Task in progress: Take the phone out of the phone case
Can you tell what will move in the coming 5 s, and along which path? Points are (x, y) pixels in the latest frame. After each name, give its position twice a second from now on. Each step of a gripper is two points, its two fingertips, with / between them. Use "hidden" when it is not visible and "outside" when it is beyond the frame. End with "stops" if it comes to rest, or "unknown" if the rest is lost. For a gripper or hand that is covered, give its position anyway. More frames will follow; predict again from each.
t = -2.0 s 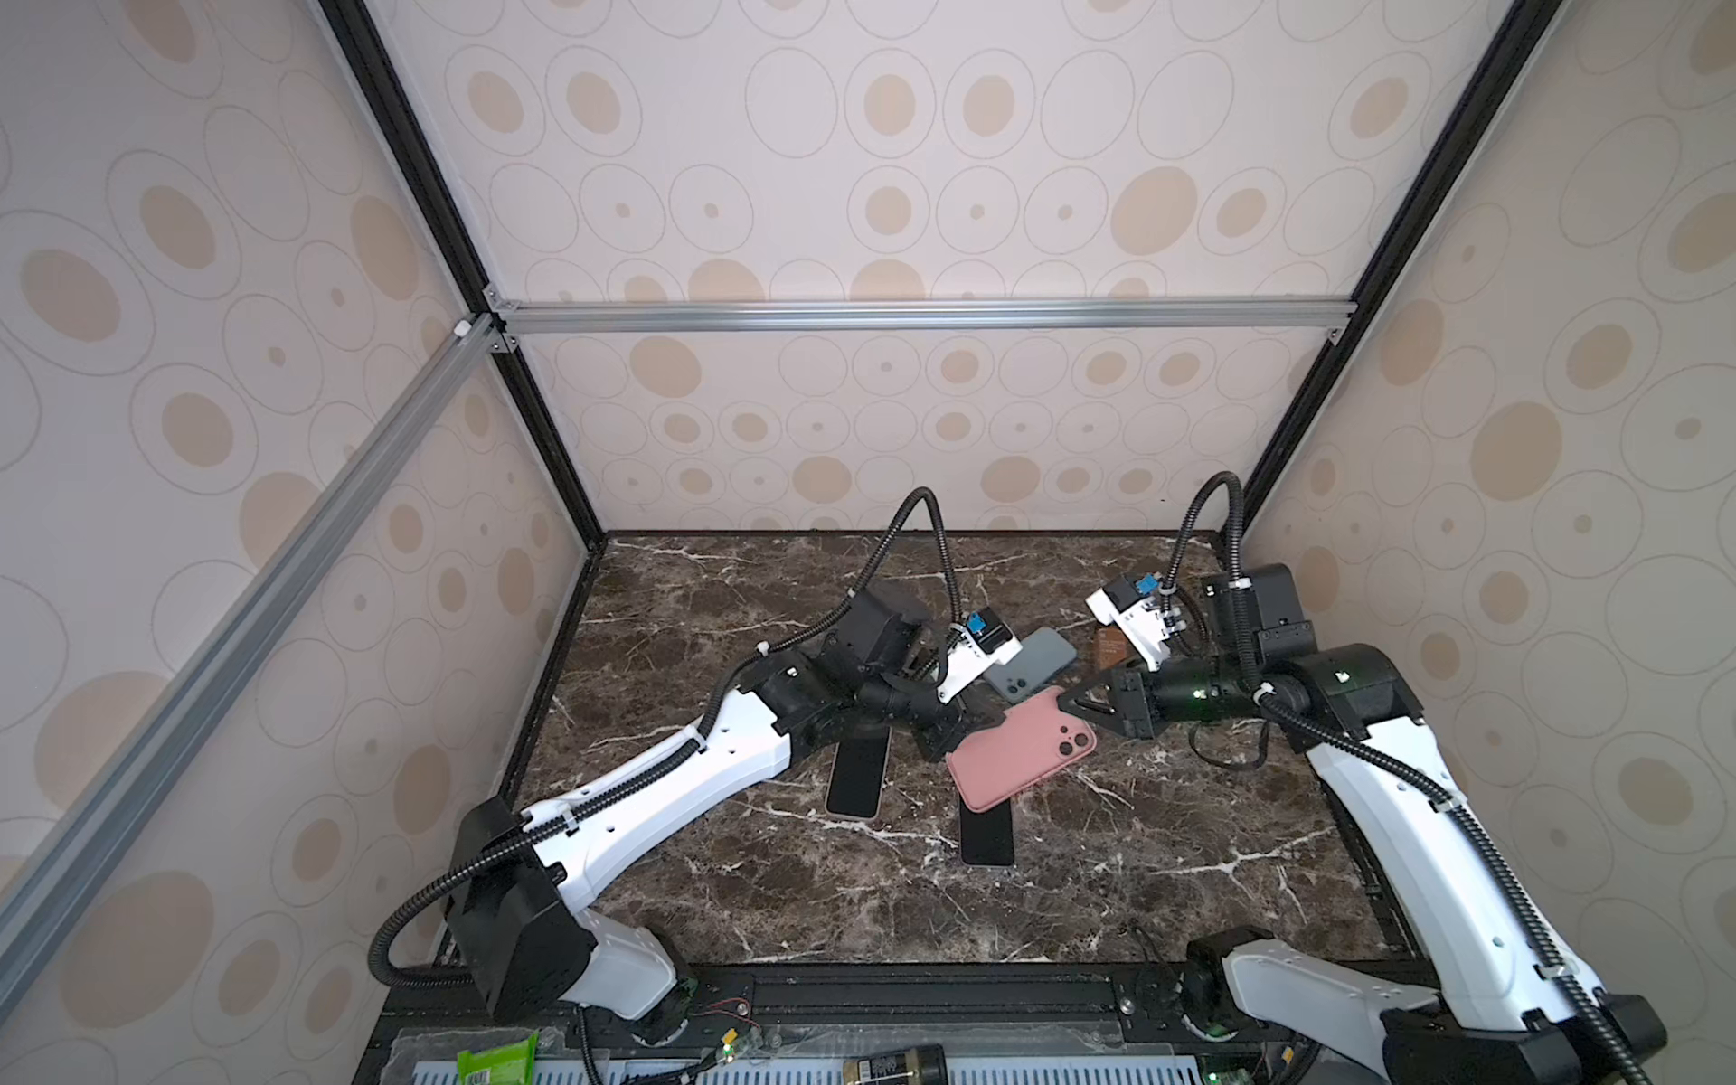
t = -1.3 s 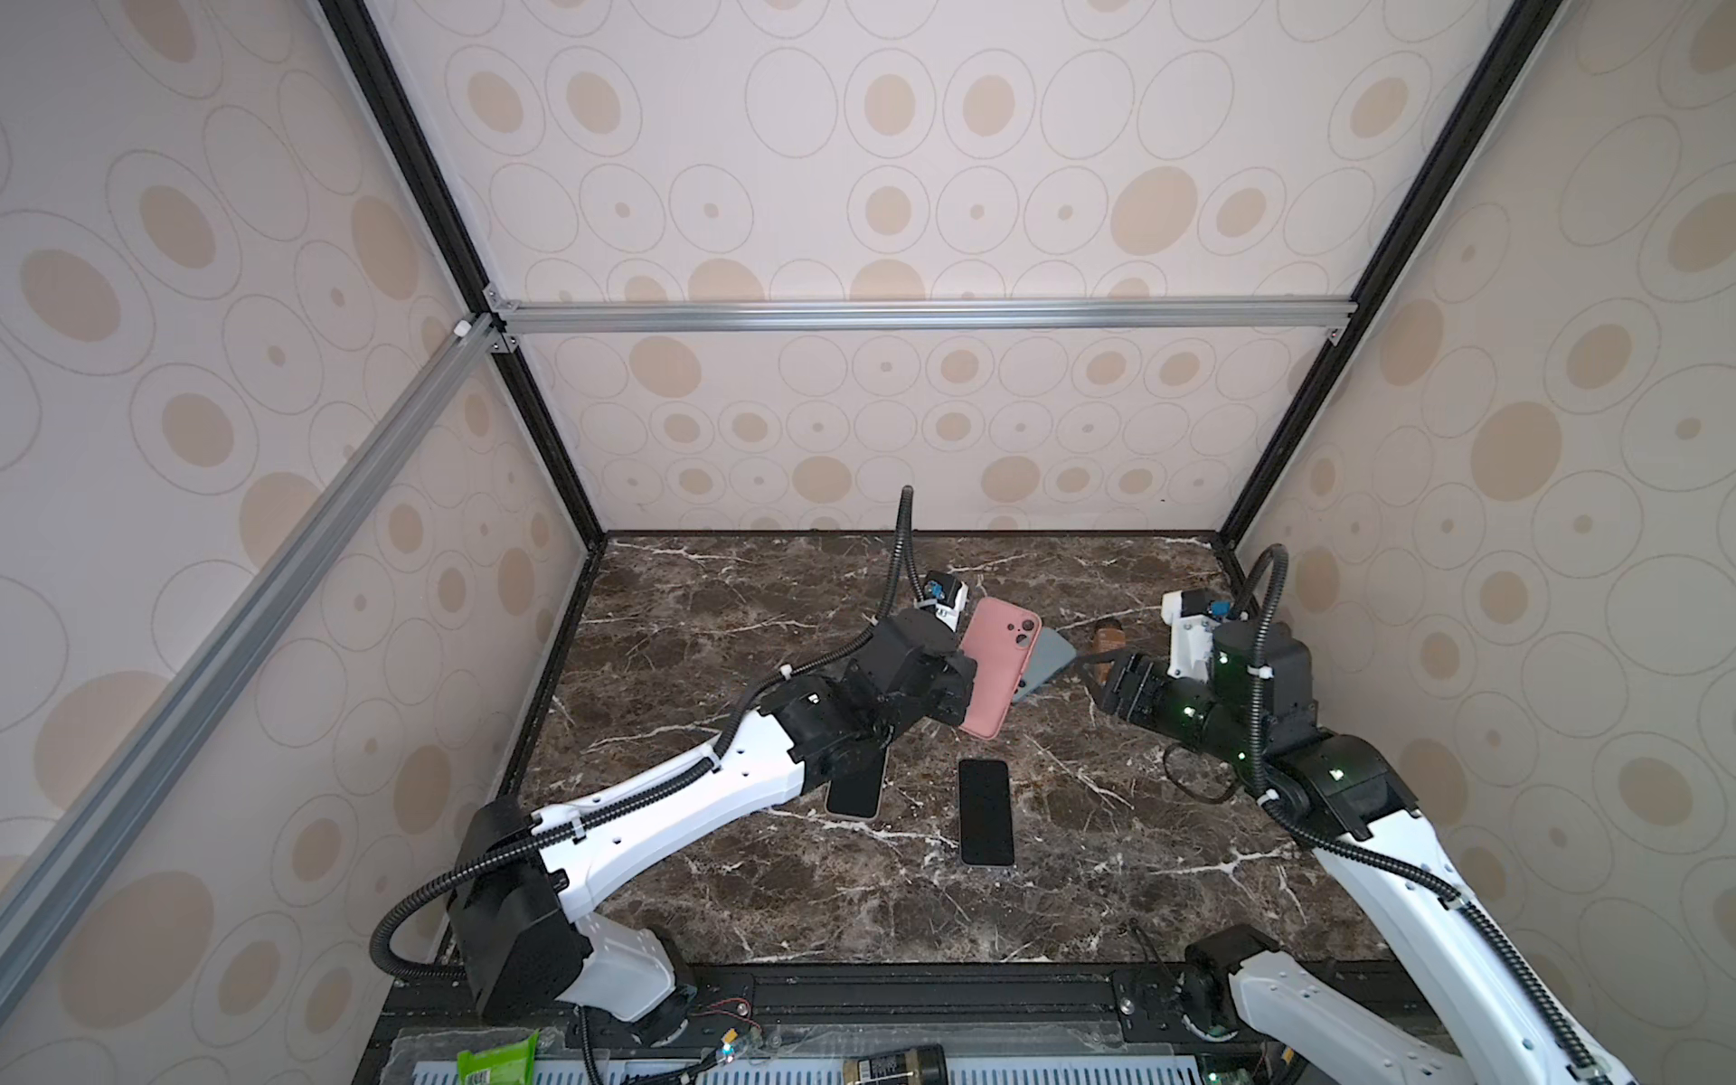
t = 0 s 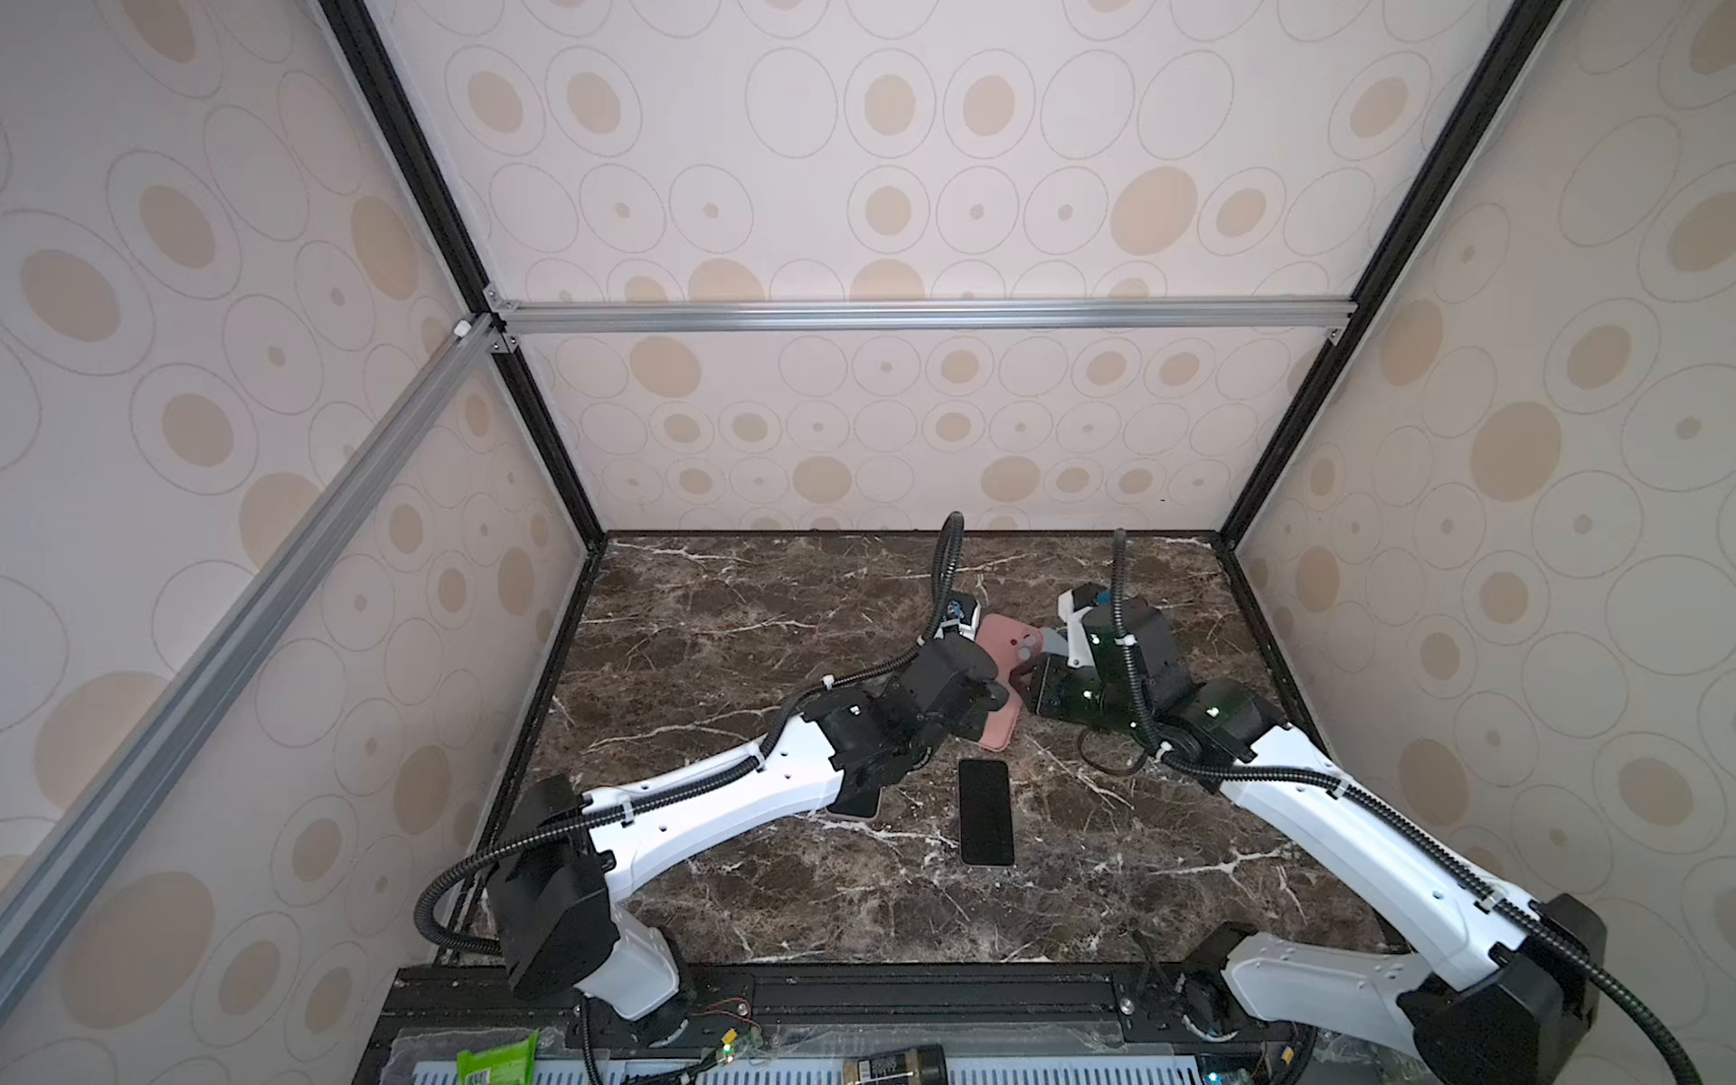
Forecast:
salmon pink phone case: (1001, 684) (992, 689) (978, 696) (965, 696) (970, 699) (975, 702) stops
robot's left gripper: (963, 670)/(967, 671) (954, 676)/(974, 681) (901, 674)/(946, 674) (902, 675)/(942, 672) (909, 669)/(949, 667) (907, 676)/(947, 673) (902, 679)/(943, 676) (865, 693)/(916, 691) (829, 757)/(895, 763) (818, 790)/(886, 801) (822, 789)/(884, 800)
robot's right gripper: (1012, 676)/(1027, 679) (1017, 677)/(1020, 678) (1004, 690)/(1005, 690) (976, 681)/(978, 682) (976, 691)/(978, 691) (989, 693)/(991, 693) (1004, 697)/(1010, 698) (986, 700)/(1003, 704) (980, 682)/(1022, 692) (955, 725)/(999, 727) (958, 727)/(1002, 730)

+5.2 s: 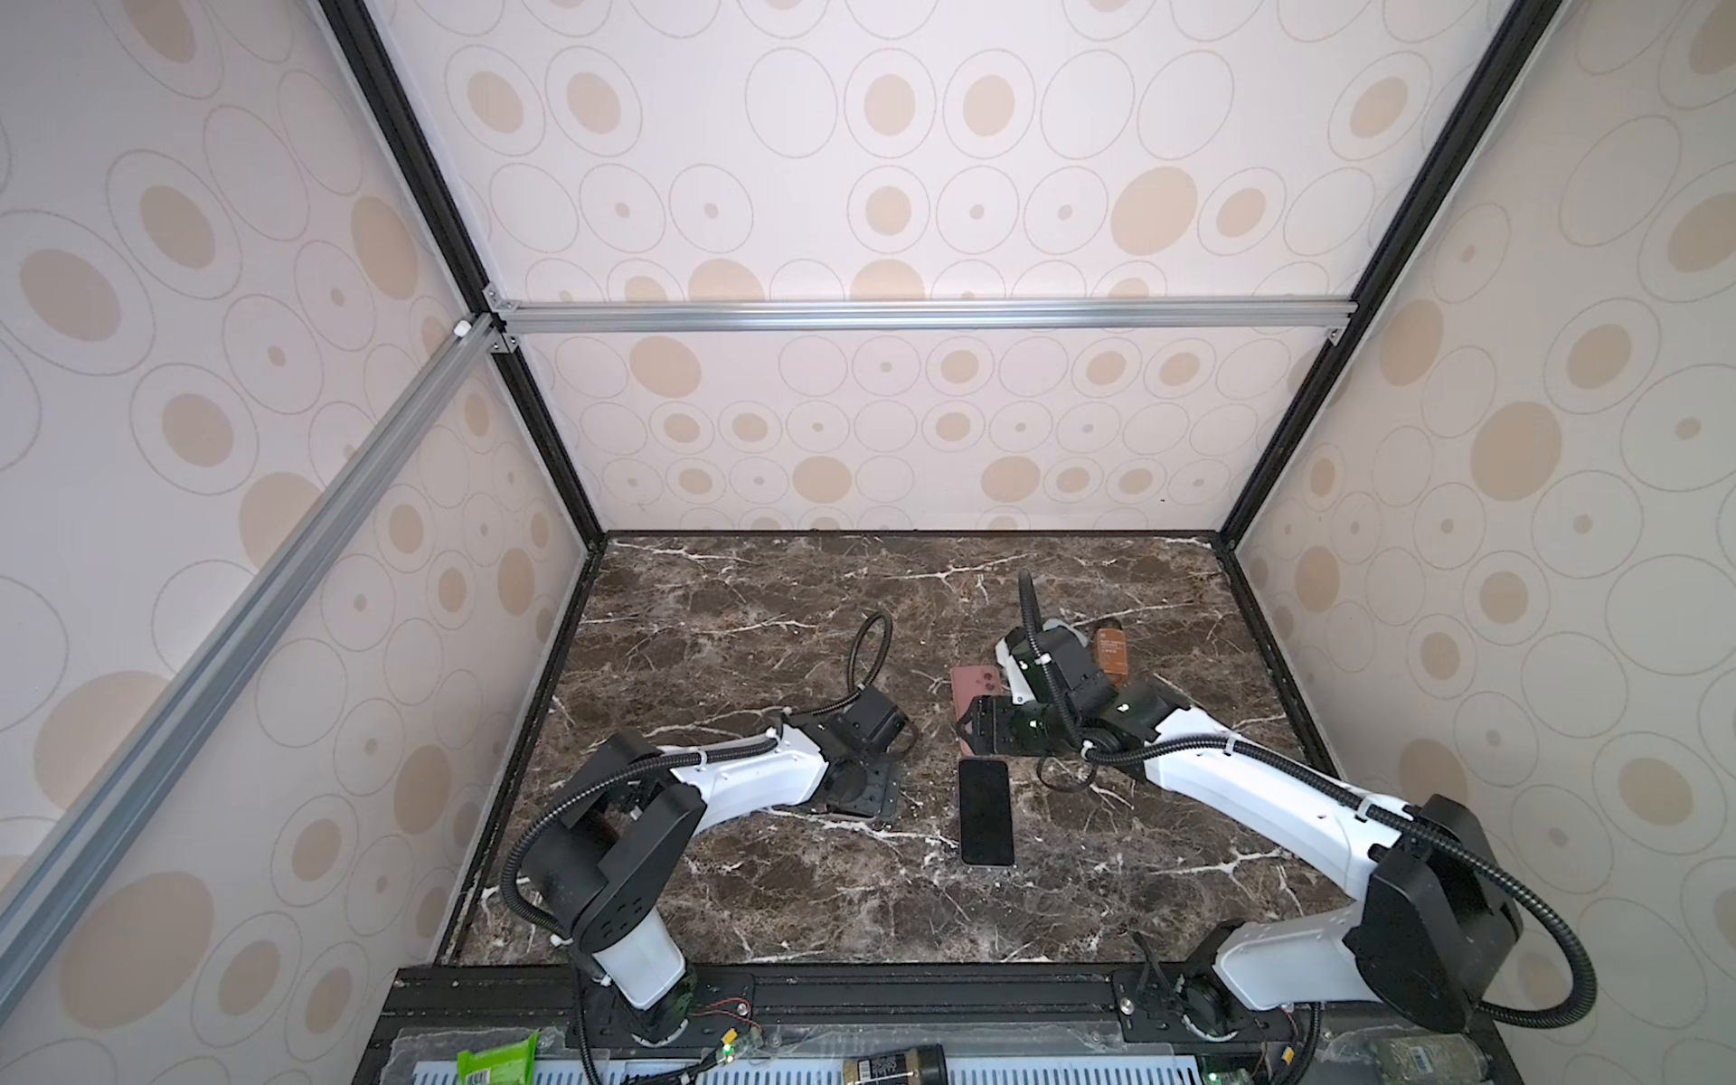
black-screen smartphone: (857, 768) (859, 768) (863, 768) (879, 771) (892, 772) (892, 766) (938, 711) (973, 649) (977, 609) stops
light pink phone case: (857, 768) (859, 768) (863, 768) (879, 771) (892, 772) (892, 766) (938, 711) (973, 649) (977, 609) stops
robot's left gripper: (825, 784)/(886, 795) (831, 786)/(884, 796) (834, 791)/(885, 796) (865, 799)/(912, 797) (872, 798)/(918, 795) (874, 794)/(919, 791) (878, 726)/(935, 725) (901, 634)/(943, 644) (932, 640)/(946, 655) stops
robot's right gripper: (959, 728)/(1003, 730) (965, 727)/(1009, 732) (947, 718)/(982, 733) (902, 726)/(931, 745) (897, 747)/(917, 761) (903, 749)/(910, 754) (942, 699)/(948, 702) (996, 628)/(1002, 628) (1002, 590)/(1003, 589) stops

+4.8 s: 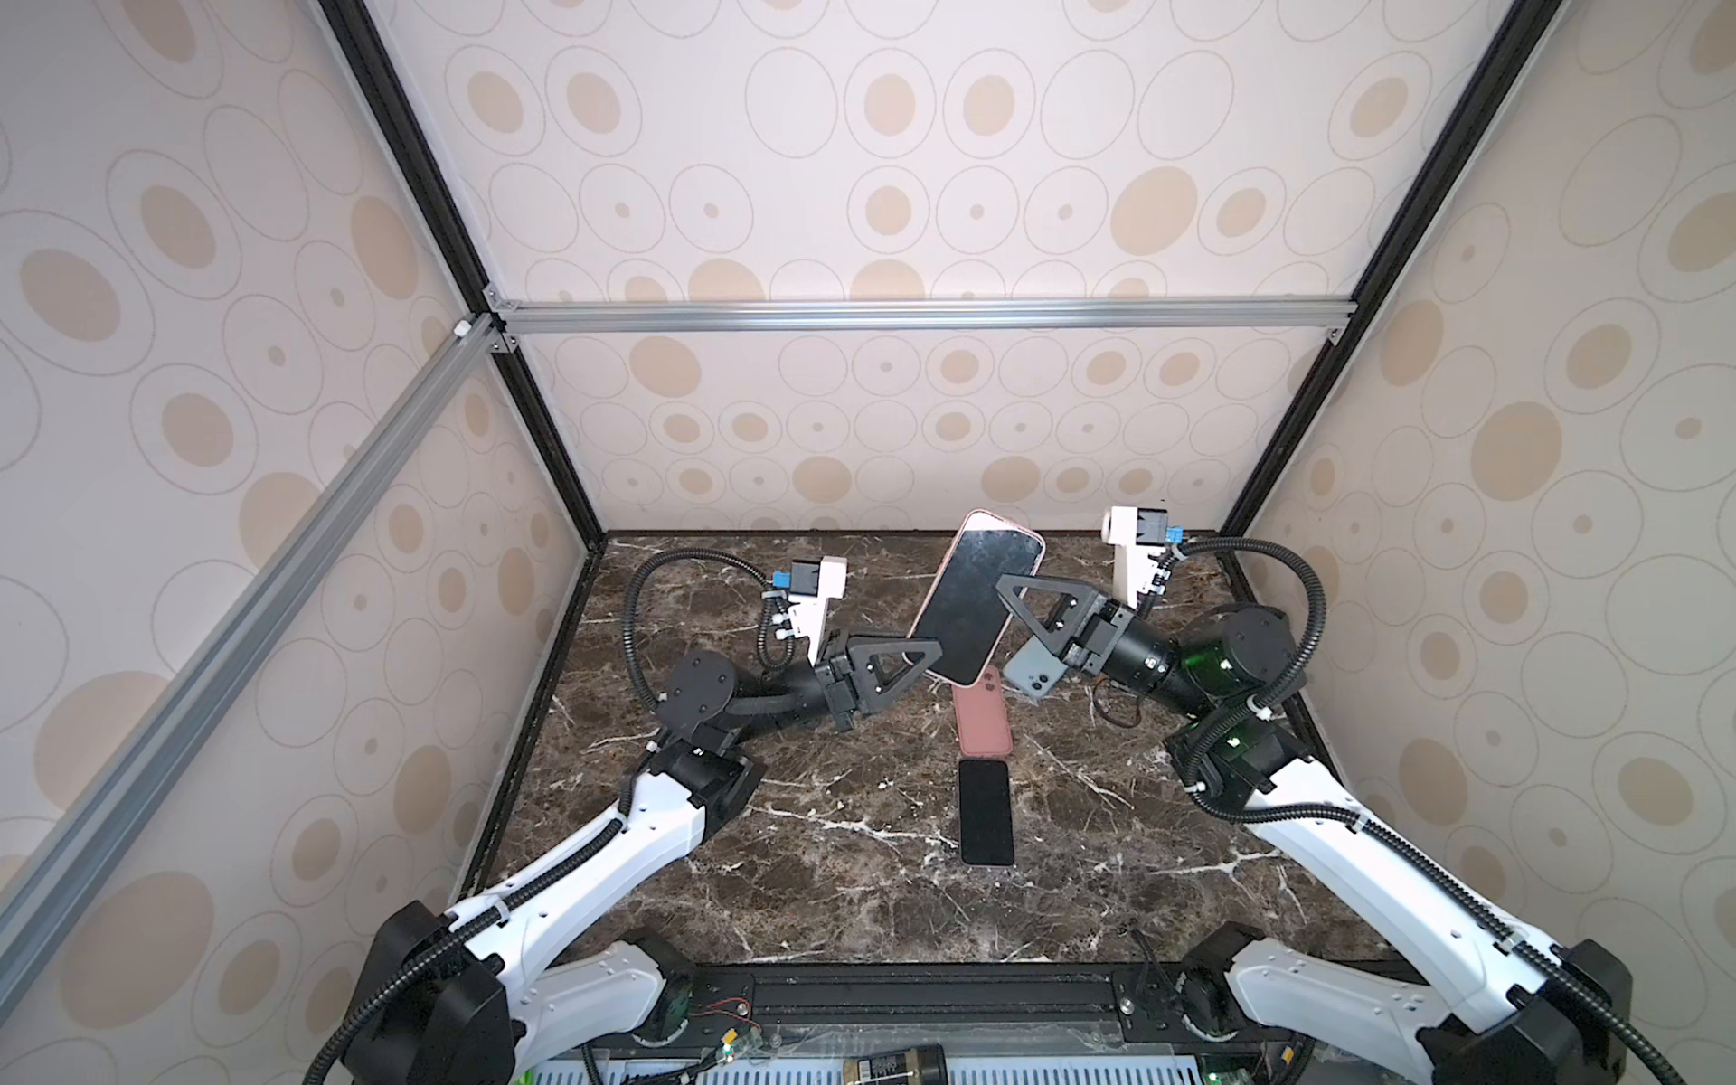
black-screen smartphone: (976, 599) (974, 608) (982, 631) (990, 654) (994, 671) (994, 679) (997, 684) (994, 681) (981, 667) (967, 646) (970, 644)
light pink phone case: (976, 599) (974, 608) (981, 628) (988, 649) (991, 666) (992, 673) (994, 679) (991, 675) (979, 661) (965, 641) (967, 639)
robot's left gripper: (940, 645)/(941, 650) (934, 649)/(936, 652) (927, 627)/(932, 632) (935, 662)/(939, 670) (936, 688)/(938, 698) (938, 693)/(940, 703) (937, 696)/(939, 706) (929, 690)/(931, 700) (918, 675)/(922, 686) (911, 651)/(915, 662) (914, 666)/(917, 677)
robot's right gripper: (999, 579)/(998, 578) (1020, 603)/(1035, 582) (1060, 598)/(1111, 574) (1069, 619)/(1081, 585) (1055, 649)/(1051, 611) (1035, 643)/(1025, 614) (1017, 643)/(1010, 628) (1008, 638)/(1004, 627) (999, 629)/(994, 620) (1008, 599)/(996, 570) (1038, 650)/(1030, 590)

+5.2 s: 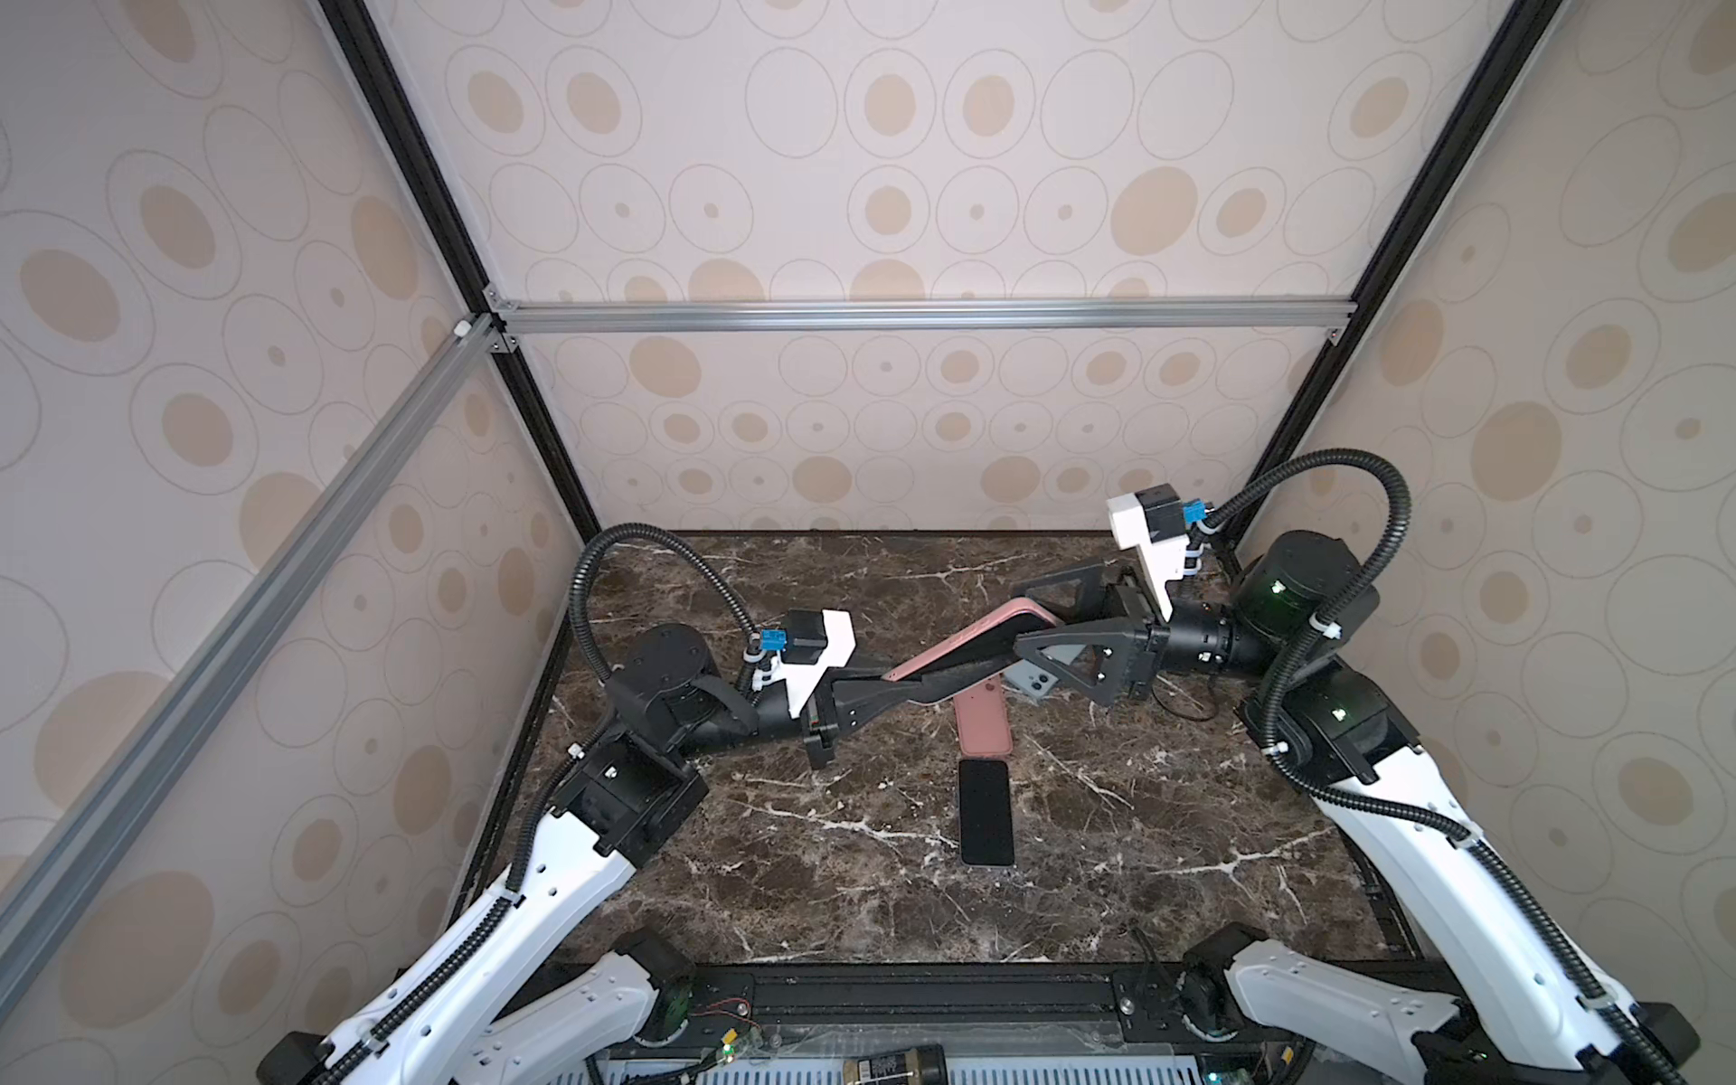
black-screen smartphone: (974, 654) (968, 659) (963, 656) (963, 651) (959, 651) (955, 651) (953, 646) (954, 622) (958, 585) stops
light pink phone case: (971, 648) (966, 654) (960, 651) (960, 646) (956, 646) (952, 646) (950, 640) (952, 617) (956, 584) stops
robot's left gripper: (917, 671)/(920, 682) (920, 675)/(922, 686) (920, 675)/(922, 687) (916, 671)/(919, 682) (914, 670)/(917, 681) (908, 665)/(912, 676) (904, 661)/(908, 673) (904, 654)/(908, 664) (907, 616)/(910, 623) (918, 627)/(918, 634) (924, 636)/(924, 644)
robot's right gripper: (1017, 642)/(1009, 593) (1004, 633)/(991, 589) (997, 621)/(985, 588) (988, 612)/(982, 595) (986, 610)/(979, 598) (984, 608)/(975, 598) (981, 601)/(970, 596) (1039, 592)/(1035, 552) (1008, 637)/(1011, 583) (968, 668)/(961, 622) (957, 670)/(950, 637)

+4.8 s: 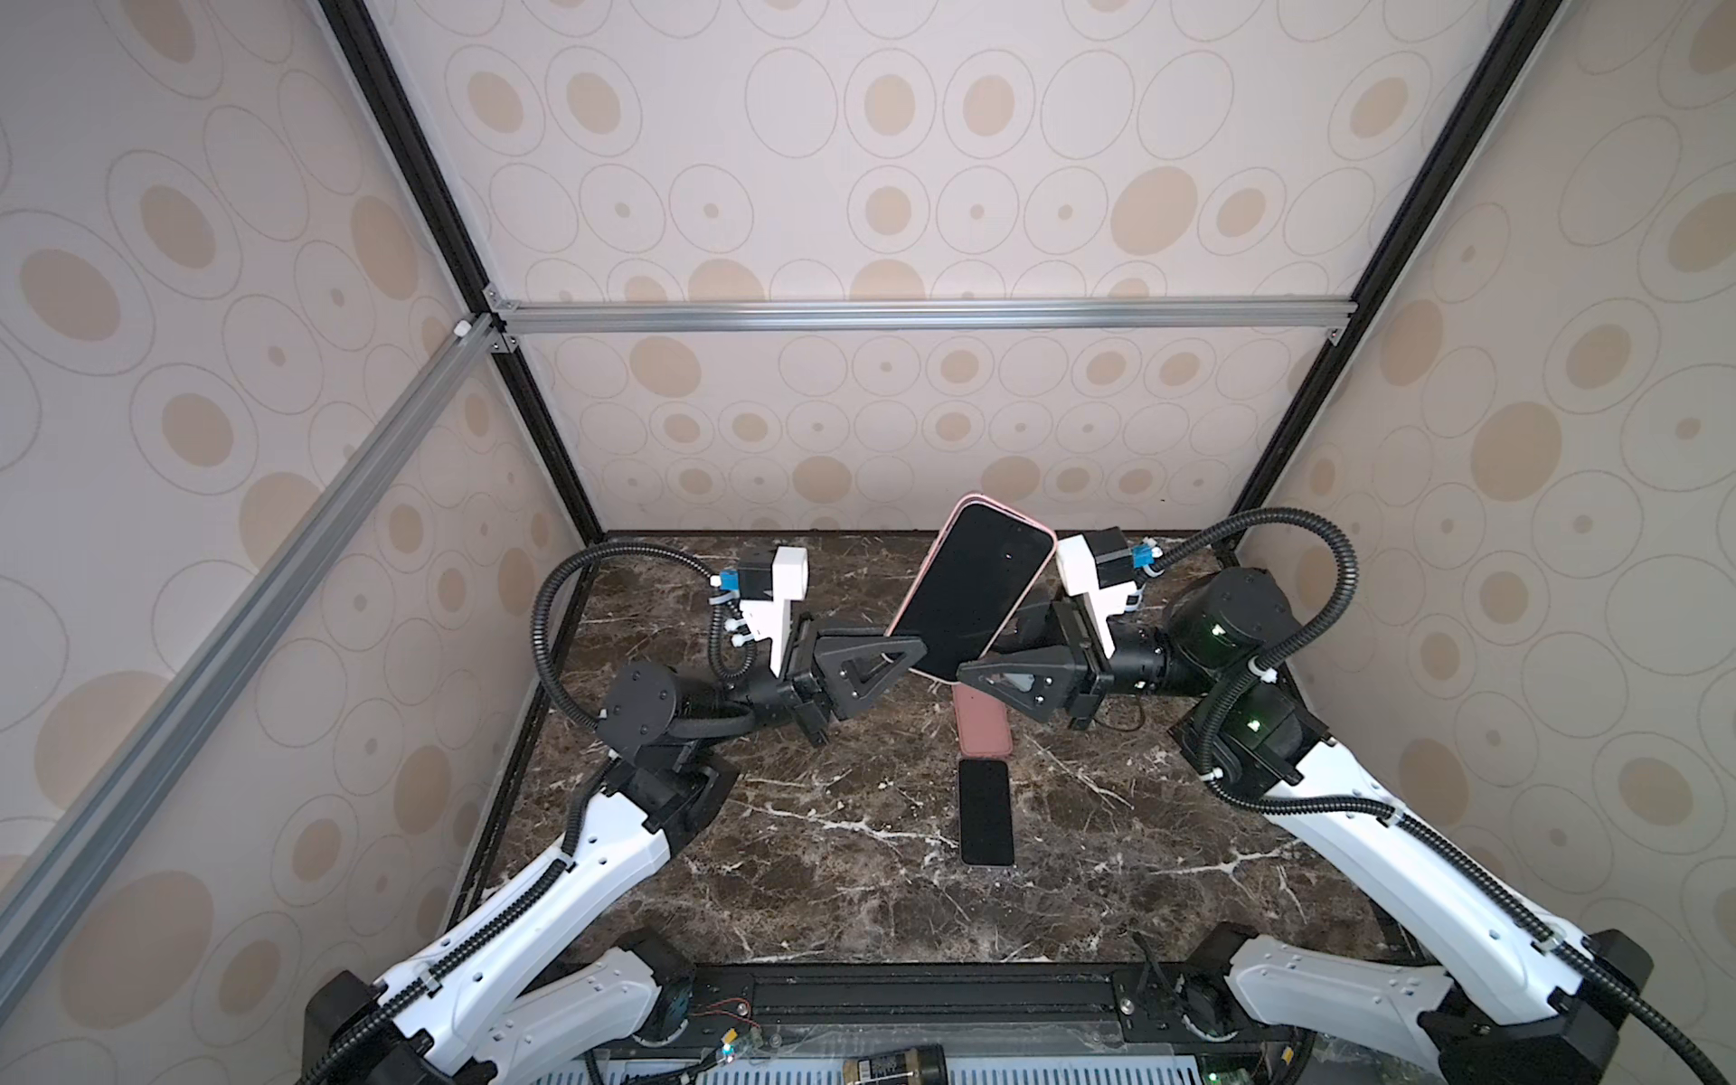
black-screen smartphone: (968, 589) (968, 586) (979, 583) (990, 580) (988, 602) (986, 620) (981, 625) (976, 631) (976, 632) (976, 636) (978, 652)
light pink phone case: (968, 589) (968, 586) (979, 583) (990, 580) (988, 600) (986, 617) (981, 622) (976, 627) (979, 627) (979, 631) (981, 645)
robot's left gripper: (923, 635)/(923, 643) (924, 636)/(924, 644) (924, 634)/(924, 643) (915, 590)/(932, 629) (879, 545)/(918, 595) (928, 573)/(963, 620) (943, 580)/(973, 621) (943, 580)/(973, 619) (948, 582)/(976, 621) (955, 584)/(980, 619) (961, 587)/(983, 620)
robot's right gripper: (960, 671)/(952, 631) (953, 662)/(948, 638) (950, 650)/(948, 640) (970, 642)/(971, 633) (998, 653)/(1003, 644) (993, 665)/(998, 656) (988, 670)/(992, 662) (984, 677)/(988, 668) stops

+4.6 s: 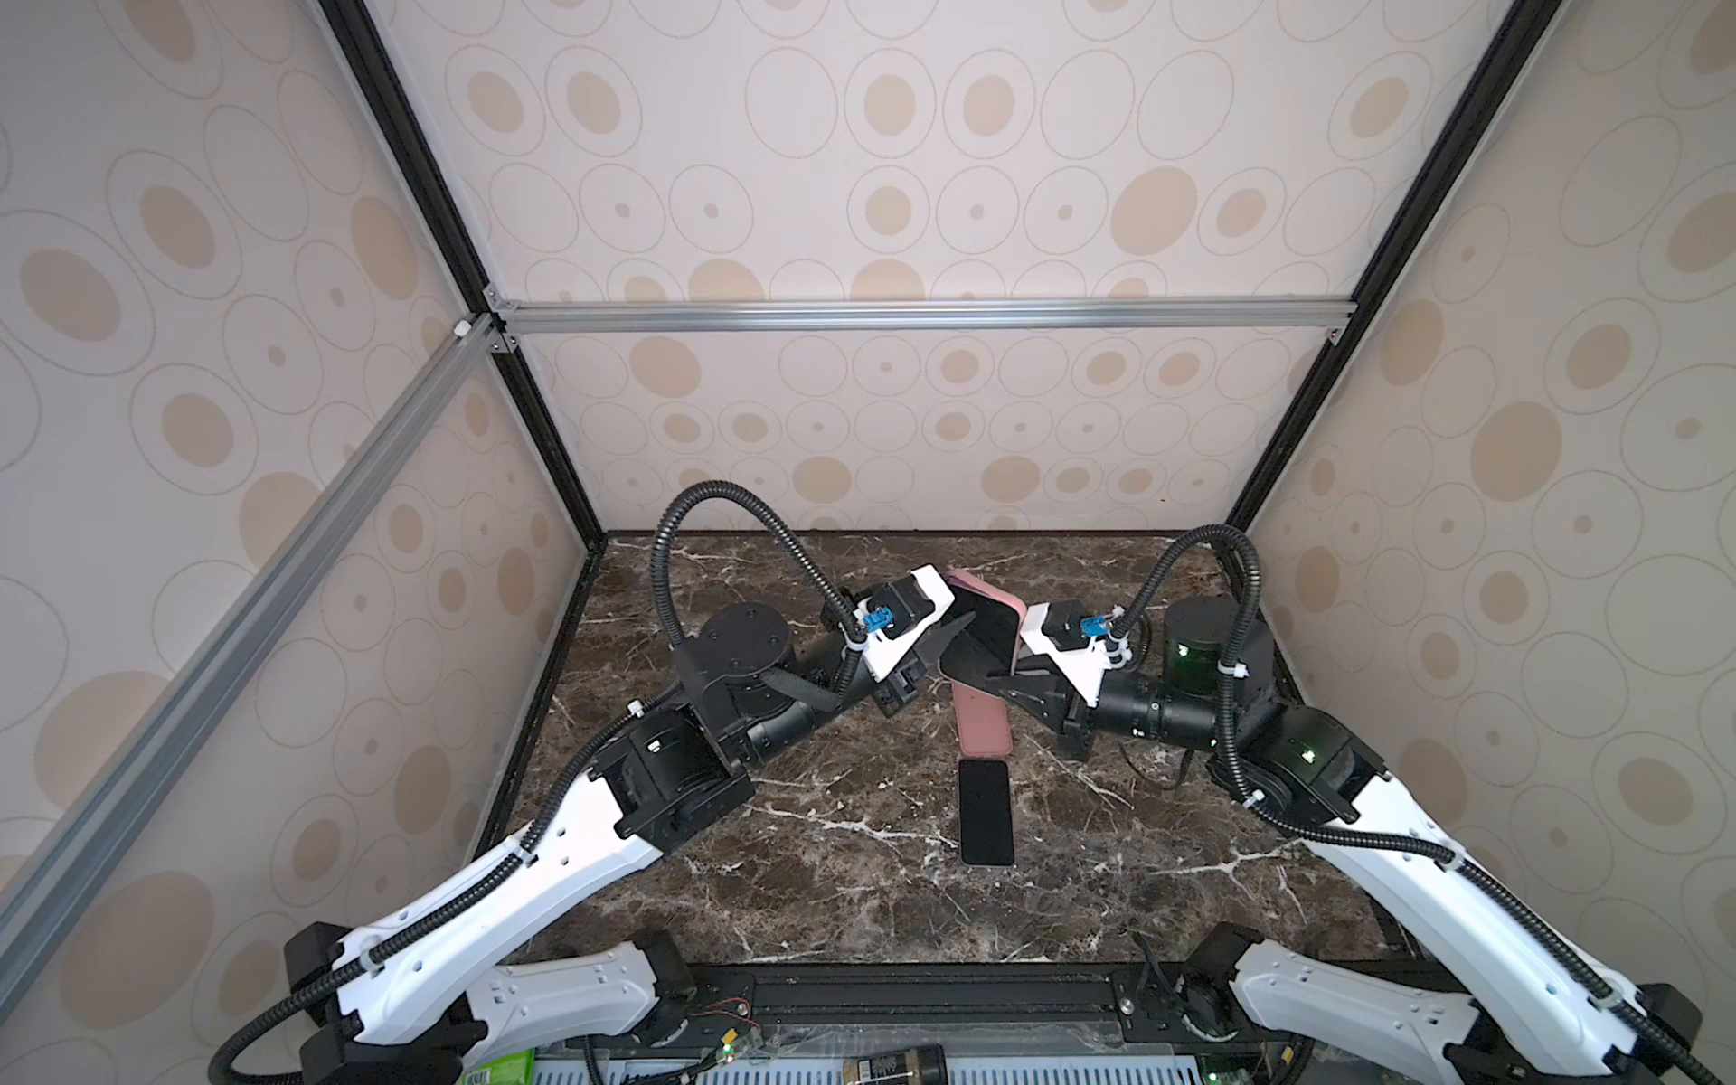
black-screen smartphone: (976, 637) (979, 656) (981, 674) (982, 694) (976, 703) (976, 697) (976, 694) (958, 688) (924, 680) (909, 686) (902, 695)
light pink phone case: (979, 632) (982, 648) (984, 664) (985, 681) (982, 686) (982, 683) (981, 681) (960, 676) (926, 673) (914, 681) (907, 690)
robot's left gripper: (956, 586)/(980, 621) (964, 589)/(985, 622) (972, 610)/(987, 645) (972, 647)/(978, 686) (974, 659)/(976, 700) (977, 675)/(977, 712) (974, 681)/(974, 691) (955, 663)/(957, 672) (932, 678)/(935, 687) (914, 681)/(917, 690) (916, 693)/(919, 701)
robot's right gripper: (985, 683)/(989, 674) (987, 689)/(990, 680) (994, 707)/(997, 698) (993, 734)/(994, 723) (986, 739)/(985, 728) (983, 726)/(983, 715) (983, 724)/(983, 713) (990, 726)/(999, 672) (1014, 661)/(1042, 613) (965, 683)/(989, 637) (932, 681)/(952, 637)

